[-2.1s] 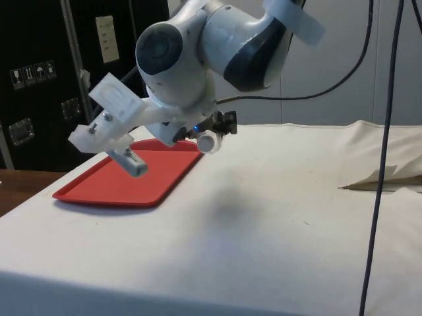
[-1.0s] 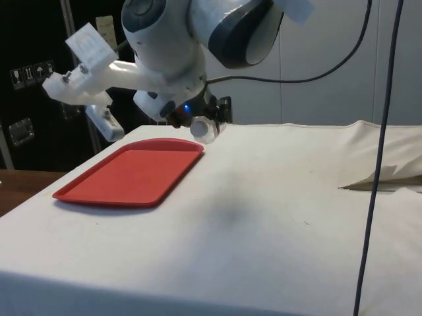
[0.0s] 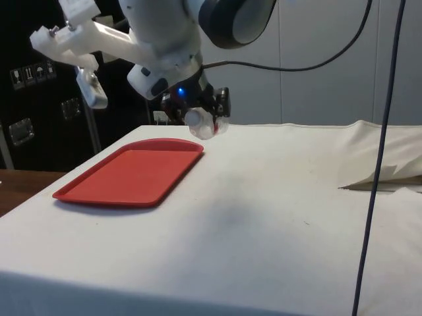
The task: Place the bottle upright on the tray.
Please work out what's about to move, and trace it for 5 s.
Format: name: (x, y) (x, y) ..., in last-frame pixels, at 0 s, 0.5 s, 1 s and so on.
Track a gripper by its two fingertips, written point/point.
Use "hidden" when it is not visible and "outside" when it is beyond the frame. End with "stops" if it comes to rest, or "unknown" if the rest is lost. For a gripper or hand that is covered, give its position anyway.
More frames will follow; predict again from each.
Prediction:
clear plastic bottle: (206, 124) (205, 123) (205, 122) (204, 122) (203, 122) (201, 121) (198, 119) (193, 116) (188, 114) (180, 108) (172, 99)
black robot gripper: (191, 126)/(215, 126) (189, 124)/(212, 124) (186, 123)/(209, 123) (185, 122)/(207, 123) (184, 120)/(205, 122) (183, 118)/(203, 119) (180, 115)/(200, 116) (175, 111)/(194, 113) (170, 107)/(188, 109) (162, 100)/(179, 102) (154, 90)/(171, 92)

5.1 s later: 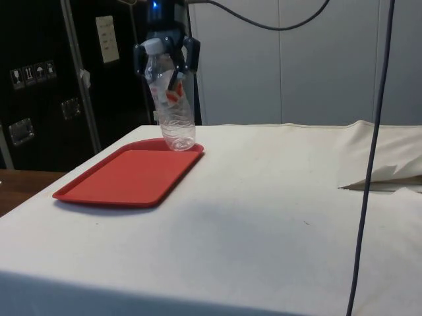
clear plastic bottle: (170, 97) (154, 96) (145, 94) (137, 92) (131, 92) (128, 94) (126, 99) (124, 108) (123, 112) (125, 116) (127, 121)
black robot gripper: (153, 88)/(170, 90) (137, 85)/(154, 87) (130, 82)/(146, 84) (122, 79)/(138, 82) (117, 80)/(133, 82) (114, 82)/(129, 85) (113, 88)/(128, 90) (112, 96)/(126, 100) (111, 101)/(125, 105) (112, 105)/(126, 109) (114, 110)/(128, 114)

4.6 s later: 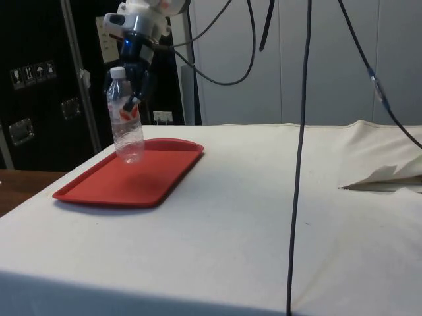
clear plastic bottle: (125, 117) (127, 122) (129, 126) (128, 128) (128, 131) (127, 132) (128, 133) (128, 133) (129, 135) stops
black robot gripper: (113, 106)/(127, 110) (115, 111)/(129, 115) (116, 114)/(130, 118) (116, 116)/(130, 120) (115, 119)/(130, 123) (115, 120)/(129, 124) (115, 120)/(130, 124) (115, 120)/(130, 124) (116, 122)/(130, 125) stops

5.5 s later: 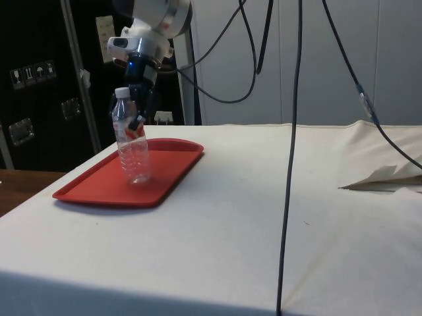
black robot gripper: (118, 124)/(133, 128) (117, 125)/(131, 129) (117, 122)/(131, 126) (120, 123)/(133, 127) (119, 122)/(136, 127) (115, 120)/(141, 126) (113, 118)/(146, 125) (115, 116)/(148, 123) (122, 115)/(154, 122) (129, 111)/(159, 119) (134, 107)/(162, 114)

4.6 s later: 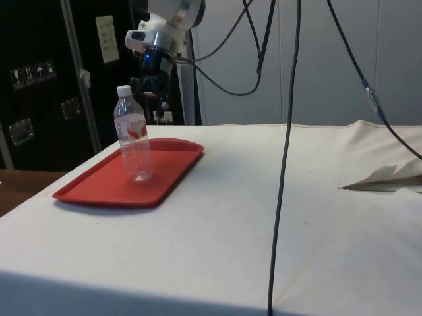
black robot gripper: (131, 111)/(160, 118) (135, 106)/(163, 113) (135, 101)/(164, 108) (138, 102)/(168, 108) (142, 103)/(173, 107) (142, 97)/(173, 101) (141, 87)/(172, 91) (137, 76)/(168, 80) (132, 67)/(163, 71) (128, 59)/(159, 63) (123, 52)/(156, 55)

